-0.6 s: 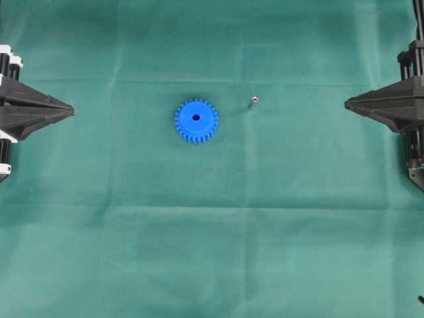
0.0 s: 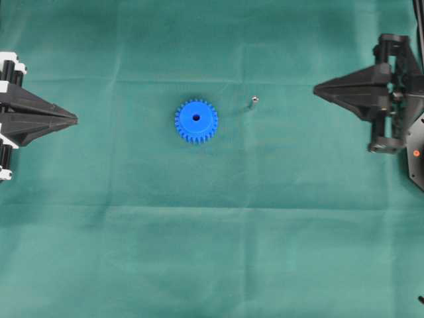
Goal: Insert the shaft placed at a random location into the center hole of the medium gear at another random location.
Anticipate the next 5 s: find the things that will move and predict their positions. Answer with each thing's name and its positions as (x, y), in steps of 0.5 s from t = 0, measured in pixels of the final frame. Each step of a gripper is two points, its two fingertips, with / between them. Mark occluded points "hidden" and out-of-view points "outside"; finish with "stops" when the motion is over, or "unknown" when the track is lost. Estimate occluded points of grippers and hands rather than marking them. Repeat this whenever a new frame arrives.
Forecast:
small metal shaft: (254, 103) (254, 103) (254, 103) (254, 102) (254, 98) (253, 96) (248, 89) (233, 94) (200, 106) (191, 110) (192, 109)
robot's right gripper: (310, 91)/(310, 86) (263, 104)/(272, 63) (247, 109)/(257, 74) (247, 109)/(257, 77) (251, 98)/(253, 93) (248, 96)/(250, 91) (247, 87)/(248, 81) (230, 93)/(231, 87) (194, 103)/(196, 97) (186, 108)/(187, 102) (187, 109)/(188, 103)

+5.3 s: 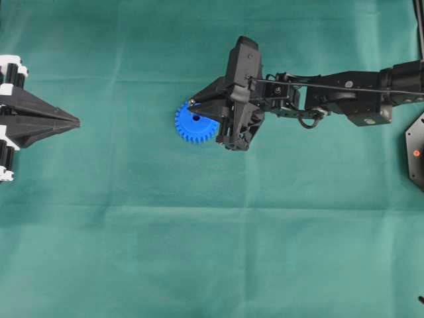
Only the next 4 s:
small metal shaft: (191, 107) (193, 110) (195, 113) stops
robot's right gripper: (186, 106)/(187, 99) (188, 110)/(190, 104) (190, 113)/(192, 107) (190, 116)/(191, 110) (190, 116)/(191, 110) (191, 116)/(192, 110) (190, 116)/(191, 110) (186, 134)/(193, 99) (185, 134)/(192, 100)

